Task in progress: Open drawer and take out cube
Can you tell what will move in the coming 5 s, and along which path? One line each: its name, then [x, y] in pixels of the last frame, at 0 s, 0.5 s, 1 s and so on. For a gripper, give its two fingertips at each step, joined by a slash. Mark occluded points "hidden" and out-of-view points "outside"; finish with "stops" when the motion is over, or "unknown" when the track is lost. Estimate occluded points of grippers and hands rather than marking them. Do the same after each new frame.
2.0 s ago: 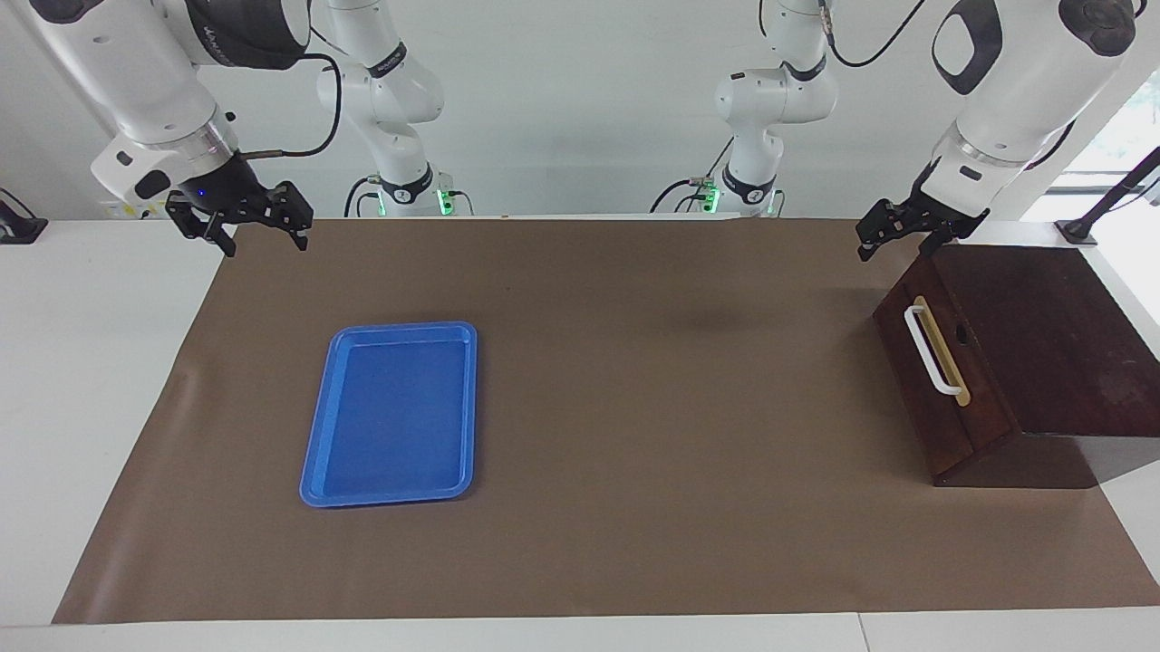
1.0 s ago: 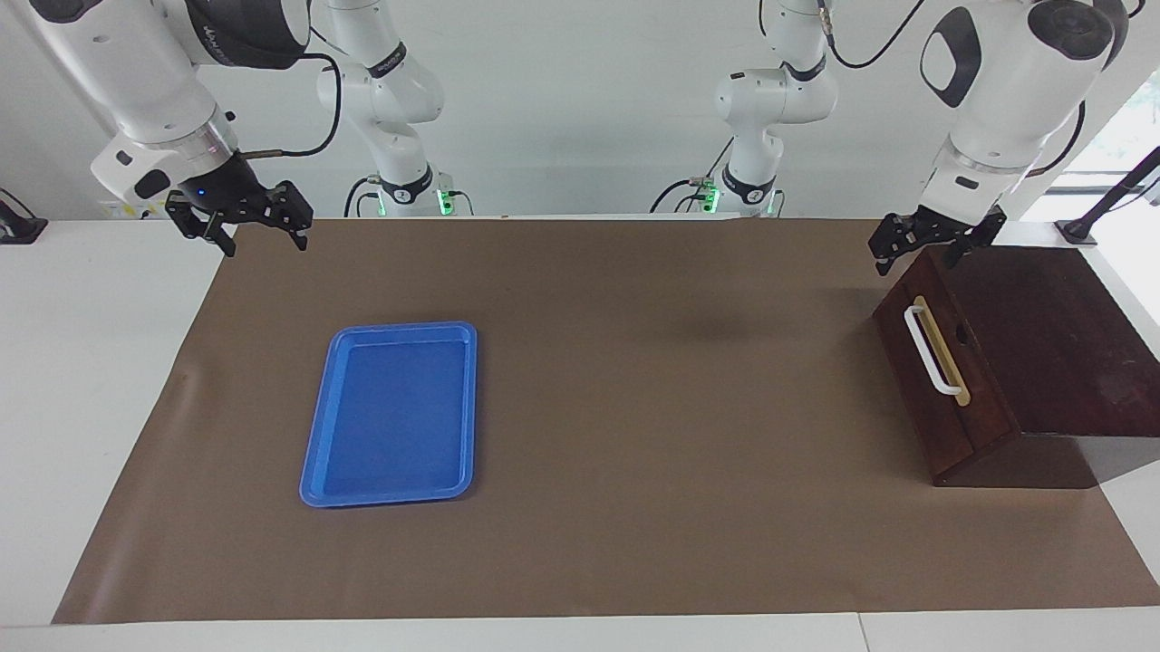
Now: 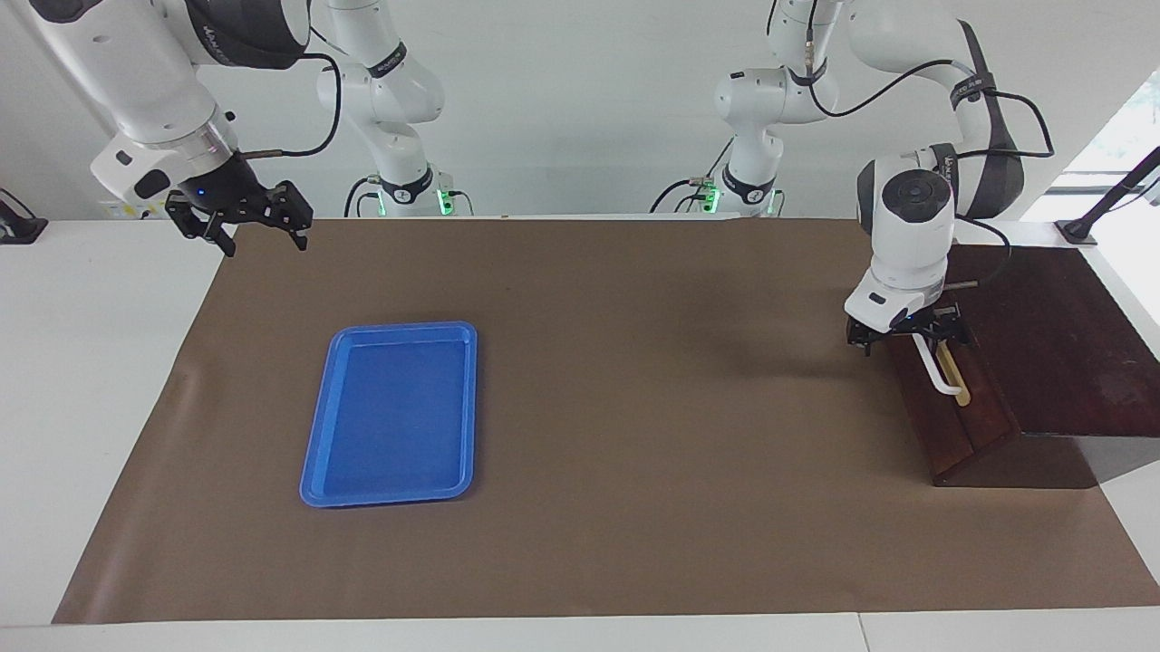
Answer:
wooden drawer with white handle: [997, 355] [997, 355] [977, 357] [928, 357] [917, 359] stops
yellow cube: hidden hidden hidden [903, 330] [894, 333] [894, 333] [894, 333] [898, 333] [919, 310] [889, 274] [802, 265]
robot's left gripper: [871, 352]/[932, 348] [876, 358]/[936, 354] [852, 364]/[910, 361] [787, 364]/[843, 358] [767, 355]/[822, 347] [894, 342]/[944, 319] [900, 355]/[942, 331] [888, 346]/[922, 327] [914, 326]/[937, 311] [899, 277]/[916, 256] [809, 282]/[814, 256]
robot's right gripper: [234, 251]/[301, 245] [234, 251]/[301, 245] [234, 251]/[301, 245] [234, 251]/[300, 245] [234, 251]/[300, 245] [233, 251]/[300, 245] [234, 251]/[301, 245] [237, 251]/[303, 247] [253, 247]/[314, 251] [304, 240]/[350, 258] [396, 240]/[426, 274]

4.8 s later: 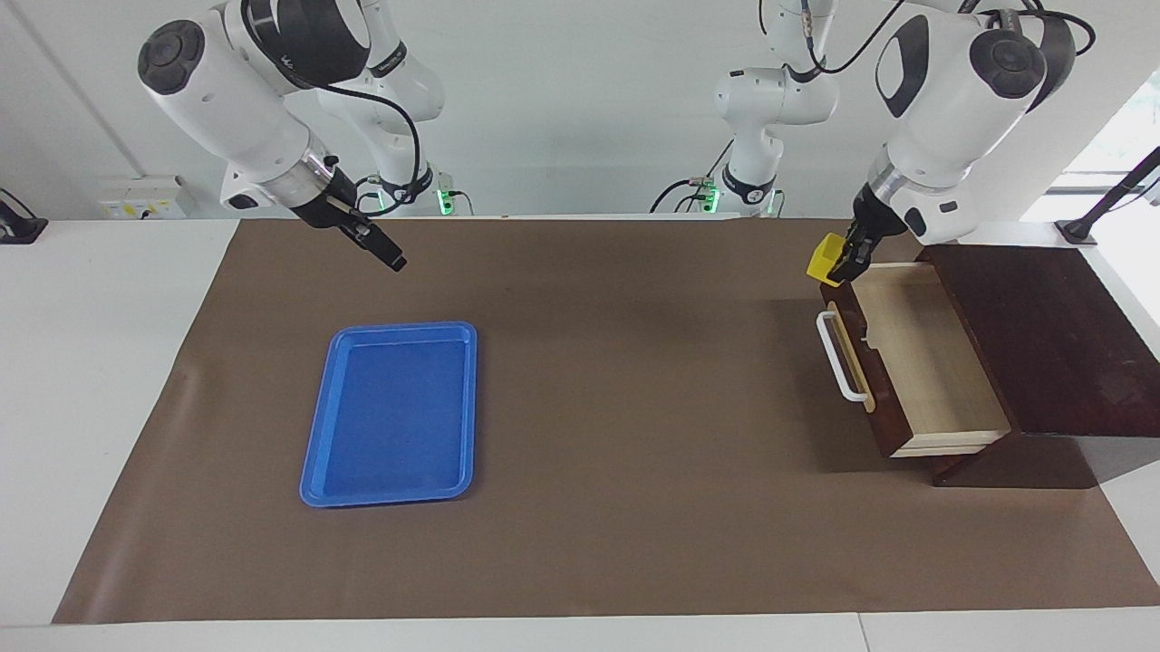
yellow cube: [830, 259] [738, 276] [665, 264] [646, 276] [631, 273] stops
robot's left gripper: [833, 278]/[842, 252] [749, 293]/[746, 268] [678, 278]/[669, 255] [660, 290]/[649, 267] [645, 286]/[633, 263] stops
robot's right gripper: [368, 237]/[403, 266] [485, 248]/[506, 289] [561, 252]/[577, 296] [571, 264]/[584, 311] [586, 262]/[605, 305] [597, 258]/[617, 300] [605, 266]/[624, 308] [610, 271]/[630, 313] [615, 268]/[635, 309] [625, 275]/[637, 300] [626, 275]/[637, 300]

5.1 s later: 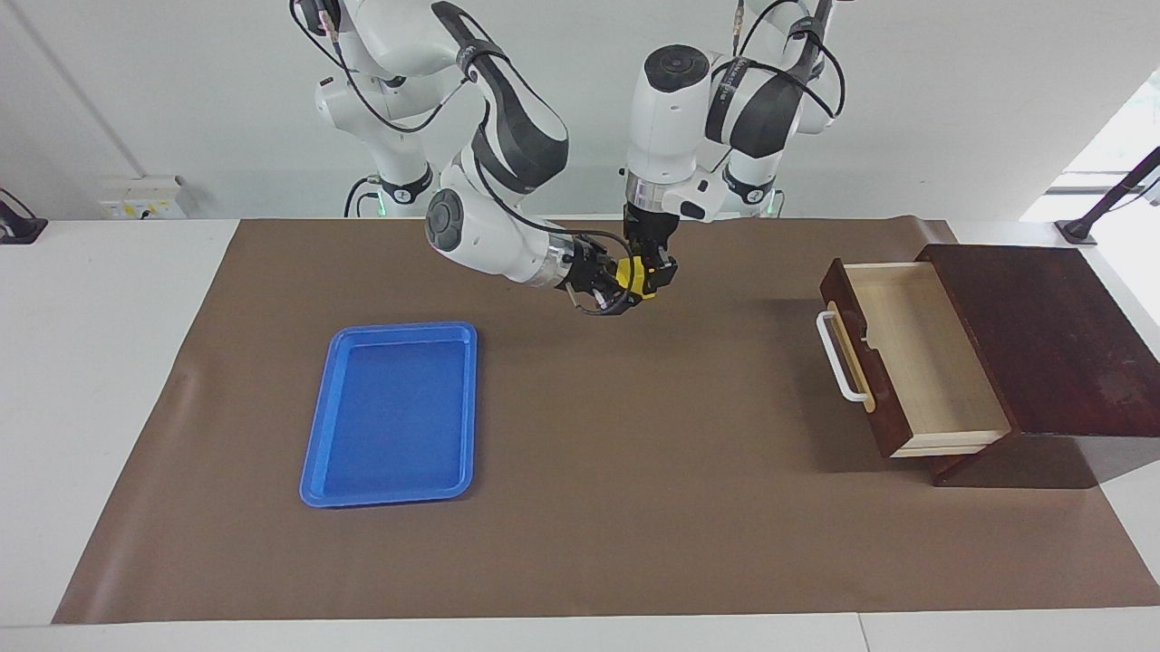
wooden drawer with white handle: [917, 359] [917, 359] [917, 359] [946, 357] [977, 356] [997, 355] stops
yellow cube: [634, 277] [638, 279] [574, 320] [521, 340] [469, 358] [433, 371] stops
robot's left gripper: [650, 292]/[637, 269] [704, 314]/[680, 273] [798, 350]/[780, 306] [878, 364]/[862, 319] [959, 360]/[940, 317] [934, 351]/[924, 307] [875, 289]/[908, 256] [872, 287]/[923, 270] [863, 277]/[918, 268] [869, 269]/[925, 261] [873, 272]/[930, 265]
robot's right gripper: [626, 275]/[638, 300] [626, 278]/[638, 303] [569, 314]/[575, 343] [469, 353]/[472, 382] [438, 359]/[441, 386] [431, 366]/[433, 392] [430, 363]/[432, 393] [426, 349]/[430, 392] [389, 297]/[399, 337] [311, 253]/[351, 273] [231, 235]/[298, 234]

